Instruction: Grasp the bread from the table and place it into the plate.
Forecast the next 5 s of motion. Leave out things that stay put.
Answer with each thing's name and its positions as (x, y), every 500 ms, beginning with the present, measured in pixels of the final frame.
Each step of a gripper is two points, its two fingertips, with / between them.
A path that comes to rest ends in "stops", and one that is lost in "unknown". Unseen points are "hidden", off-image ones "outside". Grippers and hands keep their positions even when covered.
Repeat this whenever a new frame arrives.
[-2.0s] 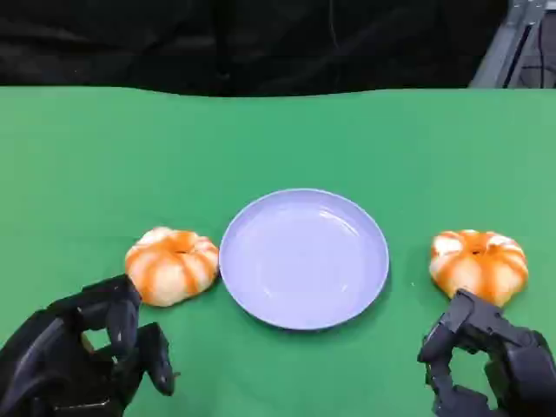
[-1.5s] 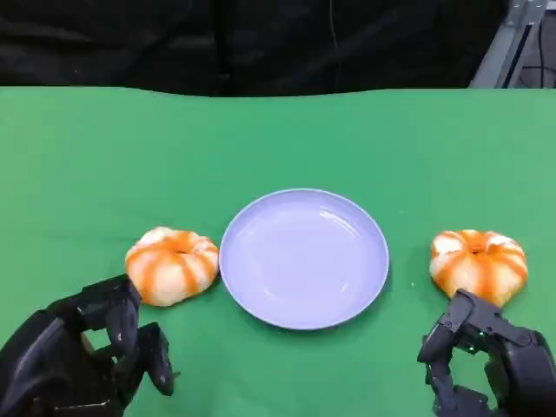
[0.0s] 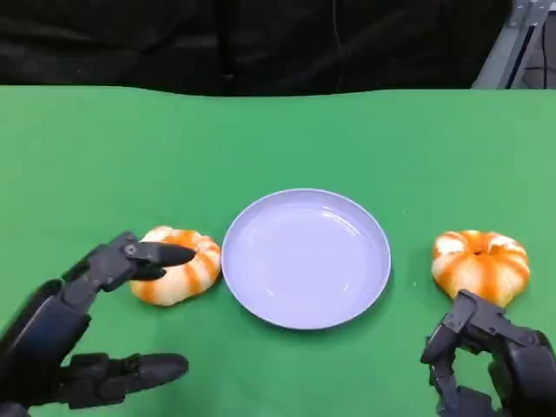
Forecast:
left gripper: (187, 364)/(194, 254) (191, 364)/(209, 252) (184, 344)/(203, 243) (176, 324)/(197, 235) (169, 304)/(191, 226) (170, 311)/(194, 236) (173, 316)/(196, 244) (181, 315)/(198, 244) (183, 309)/(199, 245) (183, 299)/(199, 249) (175, 294)/(193, 258)

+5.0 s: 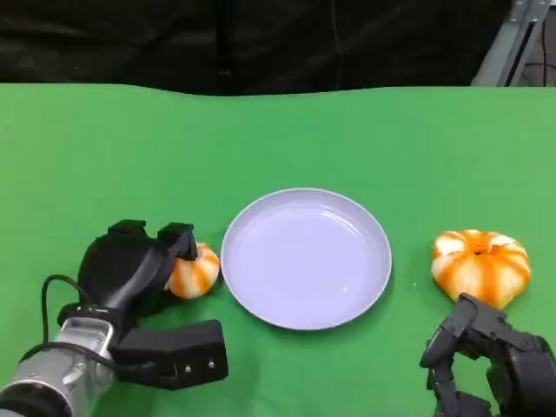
orange-striped bread: (176, 265) (170, 236) (235, 209) (266, 215) (297, 221) (307, 243) (311, 264) (308, 264) stops
left gripper: (175, 294)/(193, 258) (167, 266)/(184, 228) (226, 242)/(246, 202) (256, 246)/(278, 207) (286, 250)/(310, 212) (297, 271)/(321, 234) (303, 293)/(325, 254) (304, 299)/(328, 251) (298, 298)/(327, 234) (282, 292)/(321, 222) (243, 284)/(299, 230)

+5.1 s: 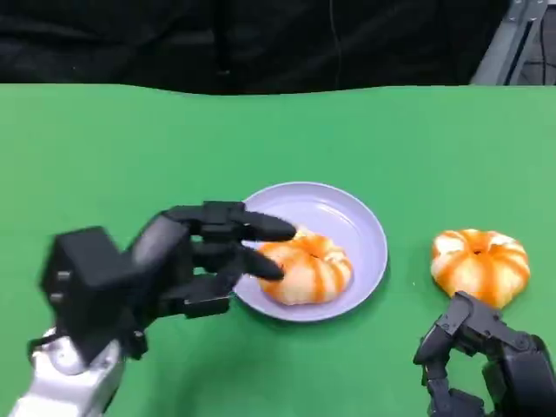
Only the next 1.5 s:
left gripper: (235, 282)/(295, 232) (182, 352)/(181, 359) (146, 413)/(105, 395) (143, 415)/(97, 395)

